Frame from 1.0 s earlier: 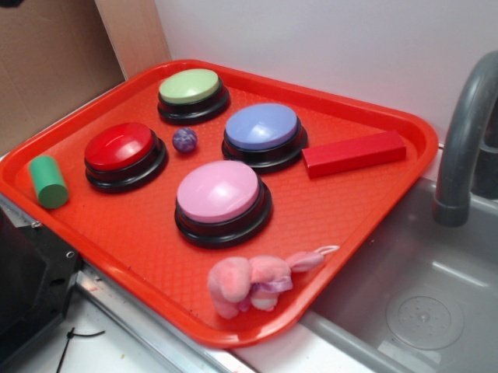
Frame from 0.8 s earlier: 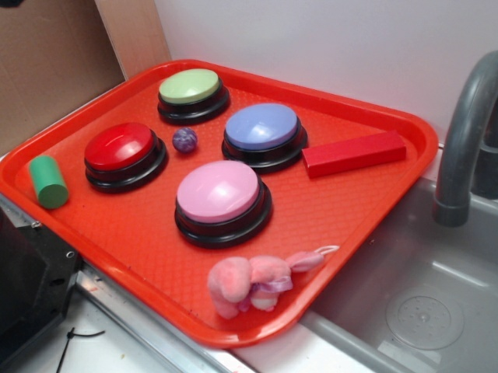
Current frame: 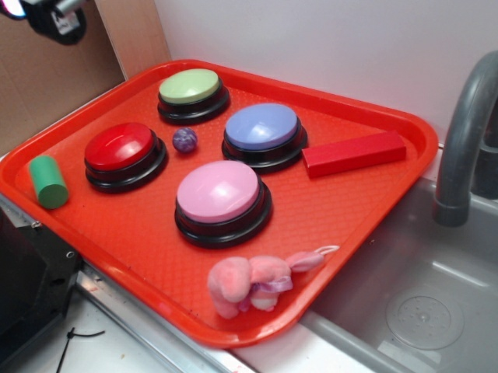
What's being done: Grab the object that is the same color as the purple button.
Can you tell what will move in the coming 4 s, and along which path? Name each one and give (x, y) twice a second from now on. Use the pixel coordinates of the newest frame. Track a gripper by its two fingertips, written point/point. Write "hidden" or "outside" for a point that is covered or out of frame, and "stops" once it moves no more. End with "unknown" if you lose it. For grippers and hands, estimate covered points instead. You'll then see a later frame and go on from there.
small purple ball: (184, 141) (184, 141) (184, 141) (184, 141) hidden hidden (185, 141) (181, 142) (167, 144)
robot's right gripper: (36, 16)/(76, 35) (93, 44)/(135, 71) (125, 75)/(164, 102) (155, 94)/(189, 125) (161, 119)/(193, 148) (173, 130)/(204, 159) (188, 135)/(209, 155) (189, 140)/(208, 155) (164, 125)/(184, 140)

